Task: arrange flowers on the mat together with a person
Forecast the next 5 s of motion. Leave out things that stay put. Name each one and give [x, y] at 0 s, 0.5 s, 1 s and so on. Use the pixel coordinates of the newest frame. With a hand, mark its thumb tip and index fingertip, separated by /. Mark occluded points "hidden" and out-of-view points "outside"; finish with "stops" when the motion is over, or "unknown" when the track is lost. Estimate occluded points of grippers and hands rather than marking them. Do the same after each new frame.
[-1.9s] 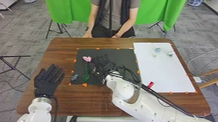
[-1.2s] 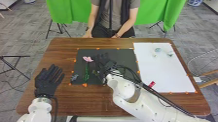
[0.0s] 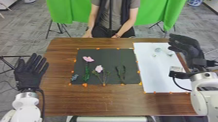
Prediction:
small white flower bud: [155, 55] [155, 55] [155, 55] [125, 61] [110, 66] [106, 69] stops
light blue flower: [170, 54] [170, 54] [170, 54] [170, 54] [170, 54] [170, 54] [170, 54] hidden hidden hidden [152, 56]
left robot hand: [21, 59]/[34, 53] [15, 61]/[28, 54] [16, 63]/[29, 56] [20, 62]/[33, 56] [22, 62]/[35, 55] [23, 62]/[35, 56] [24, 63]/[37, 57] [28, 64]/[40, 58] [31, 65]/[43, 58] [33, 64]/[45, 58] [33, 65]/[45, 59]
right robot hand: [168, 48]/[170, 35] [172, 62]/[175, 49] [172, 64]/[175, 51] [164, 66]/[166, 53] [160, 67]/[162, 54] [163, 64]/[165, 52] [167, 59]/[170, 49] [164, 57]/[168, 49] [163, 56]/[166, 50] [165, 58]/[166, 53] [151, 58]/[151, 52]
human hand (with watch) on the left: [91, 37]/[87, 39] [92, 35]/[87, 37] [148, 42]/[152, 47] [123, 55]/[123, 59] [104, 47]/[102, 49] [94, 35]/[90, 36] [92, 37]/[87, 39] stops

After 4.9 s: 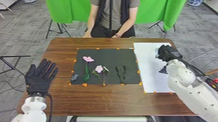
light blue flower: [158, 56] [125, 57] [117, 63] [120, 61] [122, 63] stops
left robot hand: [33, 64]/[45, 59] [34, 65]/[46, 59] [34, 65]/[46, 59] [35, 66]/[47, 60] [35, 66]/[47, 61] [33, 67]/[45, 62] [31, 68]/[43, 62] [27, 67]/[40, 61] [23, 68]/[36, 61] [22, 68]/[34, 61] [23, 69]/[36, 62]
right robot hand: [158, 58]/[158, 52] [126, 58]/[124, 52] [117, 64]/[114, 59] [120, 62]/[118, 57] [123, 63]/[120, 57] [124, 63]/[120, 56] [126, 61]/[122, 52] [134, 49]/[132, 39] [153, 52]/[155, 39] [158, 63]/[162, 49] [160, 67]/[164, 54]
human hand (with watch) on the left: [91, 37]/[87, 39] [91, 37]/[87, 39] [91, 37]/[87, 39] [91, 37]/[87, 39] [91, 37]/[87, 39] [91, 37]/[87, 39] [91, 37]/[87, 39] [91, 36]/[87, 38] [102, 33]/[100, 36] [152, 43]/[156, 44] [145, 61]/[148, 63]

